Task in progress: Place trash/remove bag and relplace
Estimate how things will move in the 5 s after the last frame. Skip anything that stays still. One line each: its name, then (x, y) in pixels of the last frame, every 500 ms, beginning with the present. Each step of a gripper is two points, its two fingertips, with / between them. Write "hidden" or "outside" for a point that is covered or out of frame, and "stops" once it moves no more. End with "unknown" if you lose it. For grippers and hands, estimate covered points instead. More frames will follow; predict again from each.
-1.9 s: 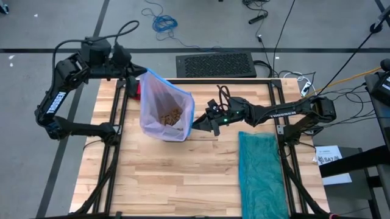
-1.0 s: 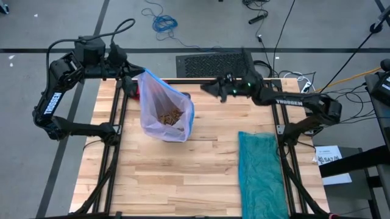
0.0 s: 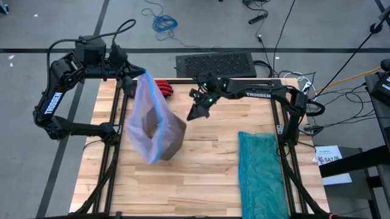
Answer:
robot's left gripper: (145, 71)/(145, 71) (148, 78)/(148, 78) (158, 86)/(158, 86) (163, 87)/(163, 87) (160, 84)/(160, 84) (147, 76)/(147, 76) (133, 66)/(133, 66) (130, 66)/(130, 66) (132, 63)/(133, 67) (130, 72)/(132, 80) (125, 74)/(128, 81)
robot's right gripper: (187, 119)/(187, 119) (177, 93)/(176, 91) (167, 92)/(165, 85) (153, 102)/(151, 97) (153, 111)/(153, 111) (157, 114)/(157, 114) (161, 114)/(161, 114) (163, 114)/(163, 114) (166, 102)/(167, 98) (172, 101)/(173, 96) (179, 118)/(182, 114)

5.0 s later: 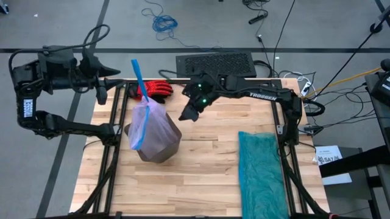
purple trash bag with blue drawstring: (151, 125) (151, 125) (152, 125) (152, 125) (153, 125) (163, 119) (174, 113) (181, 116) stops
small brown trash bin: (155, 136) (155, 136) (155, 136) (155, 136) (156, 136) (167, 128) (179, 121) (188, 120) stops
robot's right gripper: (179, 119)/(182, 115) (180, 124)/(186, 121) (183, 125)/(186, 123) (173, 122)/(178, 120) (176, 130)/(182, 127) (190, 124)/(191, 124) (196, 102)/(196, 102) (199, 99)/(199, 99) (197, 101)/(197, 96) (201, 95)/(203, 88) (201, 126)/(201, 121)

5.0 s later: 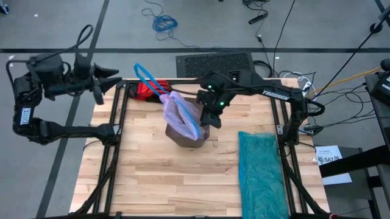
robot's left gripper: (124, 72)/(127, 78) (122, 76)/(124, 82) (124, 75)/(126, 82) (135, 76)/(137, 84) (142, 82)/(142, 84) (156, 90)/(156, 94) (162, 89)/(163, 95) (161, 99)/(161, 99) (157, 98)/(157, 98) (161, 93)/(161, 93) (170, 88)/(170, 88)
robot's right gripper: (201, 126)/(201, 121) (193, 138)/(194, 134) (176, 127)/(176, 127) (169, 95)/(169, 95) (170, 82)/(170, 82) (167, 80)/(167, 80) (165, 83)/(165, 83) (168, 93)/(168, 92) (182, 90)/(180, 92) (187, 80)/(189, 69) (181, 80)/(183, 72)

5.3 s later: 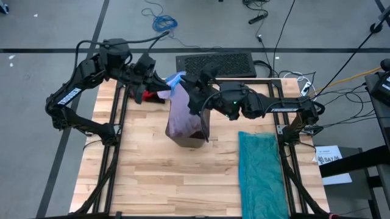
robot's left gripper: (172, 88)/(172, 88) (174, 86)/(174, 86) (173, 81)/(173, 81) (173, 80)/(173, 81) (169, 75)/(167, 83) (172, 65)/(169, 75) (182, 69)/(180, 78) (182, 73)/(182, 73) (183, 71)/(183, 71) (180, 63)/(180, 63) (179, 61)/(179, 61)
robot's right gripper: (180, 80)/(182, 76) (178, 83)/(178, 83) (181, 84)/(181, 84) (185, 79)/(185, 79) (187, 69)/(187, 69) (182, 69)/(182, 69) (182, 70)/(182, 70) (181, 70)/(181, 70) (181, 69)/(181, 69) (193, 70)/(198, 65) (175, 88)/(184, 81)

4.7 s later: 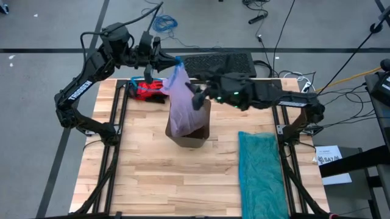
purple trash bag with blue drawstring: (184, 101) (184, 101) (183, 100) (182, 101) (181, 101) (180, 102) (180, 102) (178, 104) (177, 105) (177, 103) (179, 97)
robot's left gripper: (179, 61)/(179, 61) (177, 56)/(177, 56) (167, 43)/(167, 43) (160, 37)/(160, 37) (151, 29)/(151, 29) (151, 31)/(151, 31) (151, 31)/(151, 31) (153, 35)/(153, 35) (152, 34)/(152, 34) (145, 20)/(145, 20) (138, 14)/(139, 19)
robot's right gripper: (186, 82)/(193, 76) (176, 90)/(180, 87) (183, 95)/(183, 95) (188, 102)/(188, 102) (187, 105)/(187, 105) (178, 104)/(182, 100) (181, 94)/(190, 84) (162, 91)/(168, 82) (156, 96)/(159, 93) (162, 98)/(162, 98) (161, 93)/(161, 93)

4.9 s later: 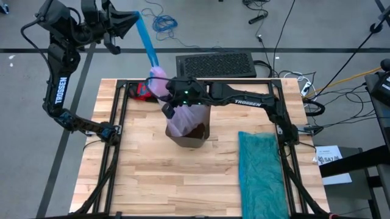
purple trash bag with blue drawstring: (177, 101) (185, 85) (230, 56) (235, 69) (242, 77) (250, 73) (246, 75) (246, 76) (246, 78) (245, 82) (245, 86)
robot's left gripper: (139, 15)/(139, 17) (133, 10)/(134, 18) (123, 6)/(125, 16) (122, 11)/(124, 20) (124, 13)/(126, 22) (123, 11)/(125, 19) (124, 12)/(126, 20) (125, 14)/(127, 21) (126, 15)/(128, 22) (126, 15)/(128, 22) (129, 21)/(132, 27)
robot's right gripper: (161, 96)/(161, 96) (166, 74)/(166, 74) (221, 33)/(221, 33) (235, 53)/(235, 53) (246, 68)/(246, 68) (242, 70)/(242, 70) (241, 68)/(241, 68) (242, 61)/(242, 61) (245, 70)/(245, 70) (247, 85)/(247, 85) (248, 90)/(249, 90)

